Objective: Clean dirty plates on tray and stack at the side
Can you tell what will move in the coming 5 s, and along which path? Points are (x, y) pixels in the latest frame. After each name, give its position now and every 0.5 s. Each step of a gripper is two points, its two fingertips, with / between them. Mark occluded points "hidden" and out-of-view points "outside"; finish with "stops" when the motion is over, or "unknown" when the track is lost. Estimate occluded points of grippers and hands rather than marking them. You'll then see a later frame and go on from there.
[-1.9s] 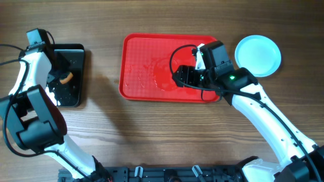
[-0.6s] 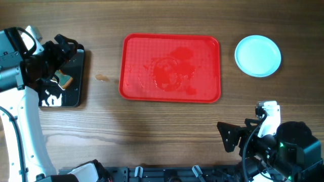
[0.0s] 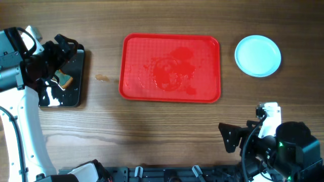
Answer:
robot's left gripper: (59, 62)/(77, 44) (60, 61)/(77, 44) (60, 61)/(78, 44) (60, 61)/(78, 44) (60, 61)/(78, 44) (60, 61)/(78, 44) (60, 61)/(78, 44) (60, 61)/(78, 44) (60, 61)/(78, 44) (60, 61)/(78, 44) (77, 56)/(99, 44)
robot's right gripper: (220, 125)/(247, 122) (246, 104)/(275, 104) (231, 92)/(256, 88) (228, 91)/(252, 89) (225, 94)/(251, 91) stops

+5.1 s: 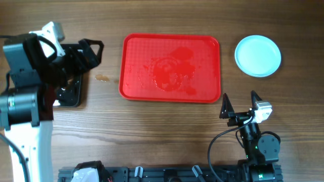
robot's left gripper: (80, 55)/(103, 45) (76, 61)/(103, 56) (58, 70)/(89, 65) (60, 94)/(92, 90) (76, 88)/(106, 93) (70, 89)/(100, 91) (71, 89)/(101, 90) (76, 89)/(105, 91) (86, 94)/(112, 95) (87, 95)/(114, 97) (84, 96)/(111, 96)

